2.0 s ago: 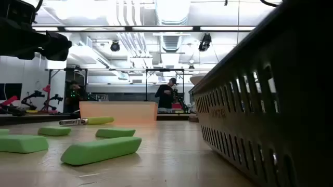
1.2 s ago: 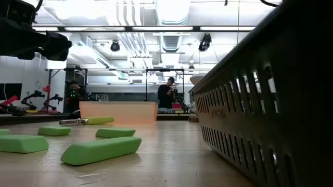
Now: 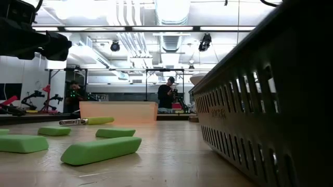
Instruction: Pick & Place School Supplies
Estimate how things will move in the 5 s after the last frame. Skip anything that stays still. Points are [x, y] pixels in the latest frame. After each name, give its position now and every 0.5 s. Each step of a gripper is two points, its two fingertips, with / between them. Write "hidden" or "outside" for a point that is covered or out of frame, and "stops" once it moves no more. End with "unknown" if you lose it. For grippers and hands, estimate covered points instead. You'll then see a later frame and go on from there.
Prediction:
robot's left gripper: [72, 52]/[52, 49] [72, 52]/[52, 49] [72, 54]/[51, 51] [75, 52]/[56, 44] [77, 48]/[60, 38] [80, 40]/[64, 29] [99, 32]/[87, 21] [95, 49]/[88, 39] [47, 65]/[11, 45] [59, 86]/[27, 75] [70, 86]/[44, 77]

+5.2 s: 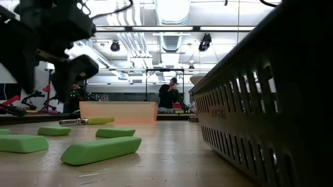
green eraser: [54, 131] [54, 131] [54, 131] [54, 131] [55, 131] [59, 129] [56, 124] [79, 61] hidden hidden [105, 2]
robot's left gripper: [65, 98]/[34, 88] [65, 111]/[34, 103] [81, 107]/[57, 103] [75, 119]/[51, 118] [70, 125]/[49, 125] [66, 125]/[58, 125] [66, 118]/[59, 118] [94, 49]/[88, 44] outside outside outside

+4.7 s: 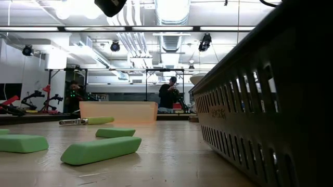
green eraser: hidden [105, 2] [104, 28] [120, 57] [119, 80] [117, 98] [118, 99] hidden hidden hidden hidden
robot's left gripper: outside [116, 2]/outside [109, 30]/[108, 26] [119, 58]/[121, 56] [115, 79]/[118, 78] [115, 95]/[118, 94] [114, 96]/[119, 95] [113, 96]/[118, 95] [125, 73]/[128, 70] [134, 52]/[134, 47] [124, 17]/[116, 8]

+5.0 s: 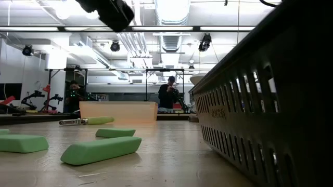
green eraser: [116, 133] [116, 133] [116, 133] [116, 133] [116, 133] [116, 133] [117, 132] [118, 94] [120, 56] [124, 51] [121, 73]
robot's left gripper: [124, 17]/[116, 8] [123, 47]/[115, 41] [121, 78]/[112, 76] [123, 107]/[114, 107] [121, 121]/[111, 123] [120, 123]/[111, 124] [118, 124]/[112, 124] [131, 74]/[127, 73] [122, 38]/[122, 37] [119, 49]/[121, 49] [115, 71]/[118, 71]

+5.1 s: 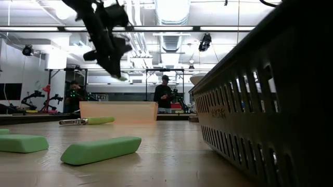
robot's left gripper: [113, 77]/[116, 76] [112, 102]/[115, 103] [117, 106]/[121, 106] [116, 106]/[122, 106] [123, 90]/[128, 88] [133, 61]/[136, 57] [134, 41]/[134, 34] [120, 15]/[117, 4] [77, 14]/outside [67, 69]/[39, 53] [50, 90]/[16, 78]

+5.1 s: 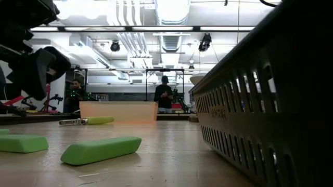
green eraser: [21, 143] [21, 143] [22, 143] [22, 143] [18, 142] [80, 56] [124, 47] [130, 62] [125, 80] [124, 91] hidden
robot's left gripper: [52, 86]/[17, 74] [48, 115]/[4, 110] [47, 131]/[1, 131] [38, 133]/[23, 133] [40, 118]/[26, 116] [101, 42]/[99, 38] [132, 45]/[135, 42] [129, 63]/[132, 62] [121, 77]/[124, 76] [126, 96]/[128, 96] [133, 107]/[135, 107]

